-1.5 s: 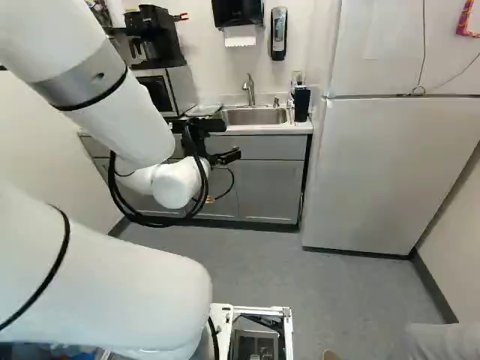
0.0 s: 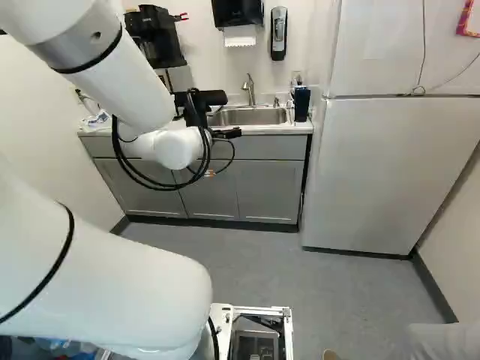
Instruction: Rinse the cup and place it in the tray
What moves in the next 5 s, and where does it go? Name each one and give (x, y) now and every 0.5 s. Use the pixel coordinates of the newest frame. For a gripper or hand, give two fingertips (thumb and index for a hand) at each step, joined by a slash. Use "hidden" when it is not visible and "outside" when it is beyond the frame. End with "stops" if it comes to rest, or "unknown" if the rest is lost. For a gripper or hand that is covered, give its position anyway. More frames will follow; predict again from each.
black robot gripper: (241, 132)/(201, 131) (241, 126)/(201, 124) (241, 118)/(201, 116) (241, 111)/(201, 108) (241, 105)/(201, 101) (241, 100)/(201, 95) (240, 93)/(200, 88) (240, 85)/(199, 80) (239, 76)/(198, 71) (239, 66)/(197, 60) (238, 58)/(196, 53)

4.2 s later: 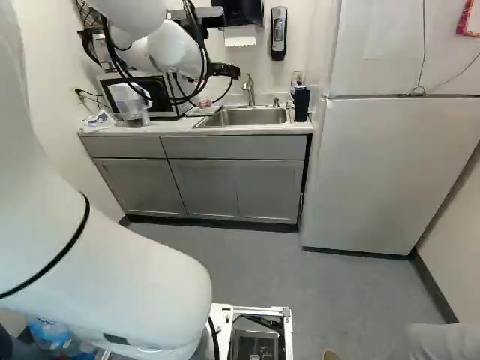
metal faucet handle: (250, 79) (250, 79) (250, 79) (252, 79) (252, 79) (244, 80) (231, 81) (211, 83) (204, 83) stops
tall black cup: (301, 105) (301, 105) (301, 105) (305, 106) (307, 107) (301, 109) (291, 111) (276, 114) (275, 116) (281, 120) (287, 123)
black robot gripper: (239, 73)/(198, 67) (239, 61)/(197, 56) (238, 56)/(196, 51) stops

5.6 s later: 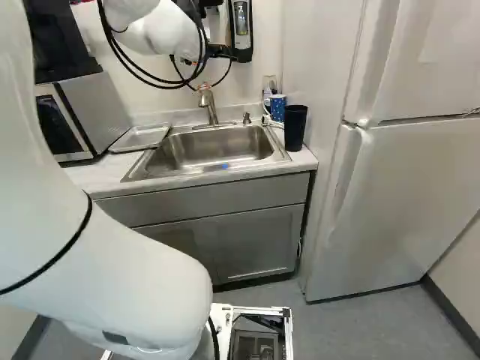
black robot gripper: (238, 54)/(196, 49) (236, 55)/(194, 51) (233, 60)/(191, 56) (231, 66)/(190, 62) (231, 70)/(191, 66) (232, 74)/(192, 69) (233, 78)/(194, 73) (233, 80)/(195, 75) (234, 80)/(197, 75) (236, 80)/(199, 75) (238, 81)/(202, 76)
human hand on the left: outside outside outside outside outside outside outside (478, 266)/(442, 263) (478, 280)/(437, 278) (478, 285)/(433, 284) (478, 274)/(427, 277)
human hand on the right: outside outside outside outside outside outside outside (478, 225)/(456, 229) (478, 235)/(451, 241) (478, 239)/(446, 246) (478, 235)/(441, 240)

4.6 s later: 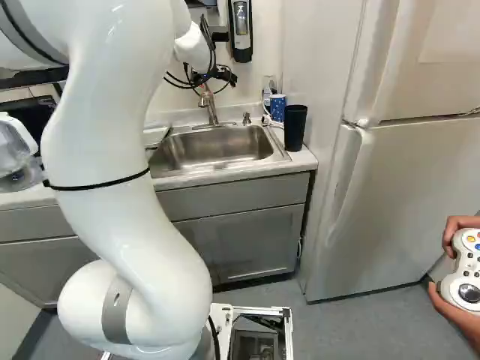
black robot gripper: (236, 80)/(199, 75) (239, 82)/(203, 76) (239, 81)/(203, 76) (238, 76)/(203, 72) (237, 76)/(202, 72) (235, 78)/(199, 74) (232, 80)/(195, 75) (230, 87)/(192, 82) (228, 96)/(188, 90) (230, 101)/(189, 94) (232, 101)/(191, 93)
human hand on the left: (478, 283)/(432, 283) (478, 272)/(425, 275) (475, 265)/(423, 274) (472, 266)/(421, 274) (478, 271)/(420, 275) (478, 274)/(422, 276) (478, 277)/(423, 277) (478, 282)/(423, 280) (478, 288)/(422, 284) (476, 288)/(416, 289) (466, 294)/(404, 296)
human hand on the right: (478, 238)/(445, 245) (478, 234)/(439, 239) (473, 236)/(436, 238) (475, 236)/(435, 238) (474, 236)/(434, 239) (477, 236)/(435, 240) (478, 236)/(436, 240) (478, 239)/(437, 242) (478, 243)/(438, 245) (474, 252)/(434, 251) (465, 266)/(425, 256)

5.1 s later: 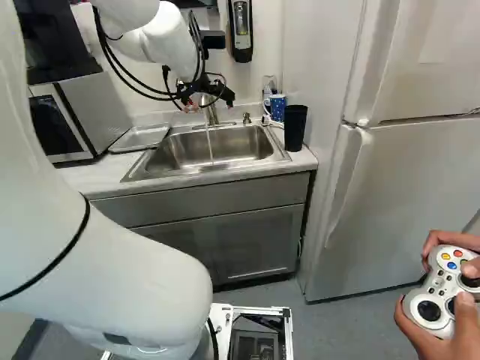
black robot gripper: (233, 101)/(191, 93) (241, 102)/(201, 92) (252, 103)/(211, 92) (263, 103)/(223, 91) (275, 105)/(235, 91) (285, 107)/(246, 93) (287, 113)/(249, 99) (289, 121)/(251, 106) (289, 126)/(253, 110) (292, 130)/(259, 112) (298, 136)/(267, 117)
human hand on the left: (463, 295)/(402, 297) (457, 319)/(400, 319) (450, 320)/(397, 318) (439, 317)/(391, 325) (438, 307)/(396, 321) (438, 298)/(401, 317) (440, 290)/(409, 310) (441, 284)/(409, 305) (442, 283)/(415, 304) (445, 277)/(419, 301) (440, 276)/(415, 300)
human hand on the right: (463, 268)/(424, 257) (458, 290)/(425, 273) (451, 291)/(421, 272) (441, 286)/(417, 266) (439, 277)/(420, 261) (438, 267)/(423, 256) (441, 256)/(429, 250) (443, 252)/(430, 247) (446, 252)/(435, 245) (451, 249)/(439, 243) (447, 249)/(436, 242)

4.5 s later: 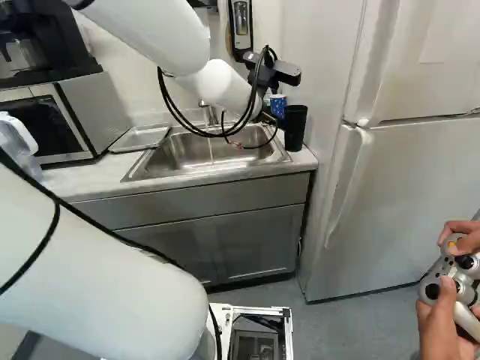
black robot gripper: (292, 130)/(259, 112) (298, 136)/(267, 117) (305, 141)/(274, 121) (308, 141)/(277, 123) (310, 139)/(278, 123) (311, 136)/(278, 123) (312, 135)/(279, 123) (313, 132)/(280, 121) (312, 129)/(282, 120) (309, 128)/(284, 121) (307, 127)/(285, 121)
human hand on the left: (445, 277)/(419, 301) (440, 276)/(415, 300) (434, 275)/(411, 298) (426, 279)/(406, 291) (417, 284)/(402, 283) (428, 284)/(404, 286) (440, 285)/(410, 292) (440, 286)/(412, 294) (441, 292)/(416, 299) (444, 302)/(423, 308) outside
human hand on the right: (451, 249)/(439, 243) (447, 249)/(436, 242) (444, 250)/(433, 240) (442, 248)/(431, 238) (440, 245)/(428, 236) (444, 249)/(432, 238) (449, 253)/(436, 242) (450, 255)/(436, 243) (455, 258)/(439, 248) (465, 261)/(445, 256) outside

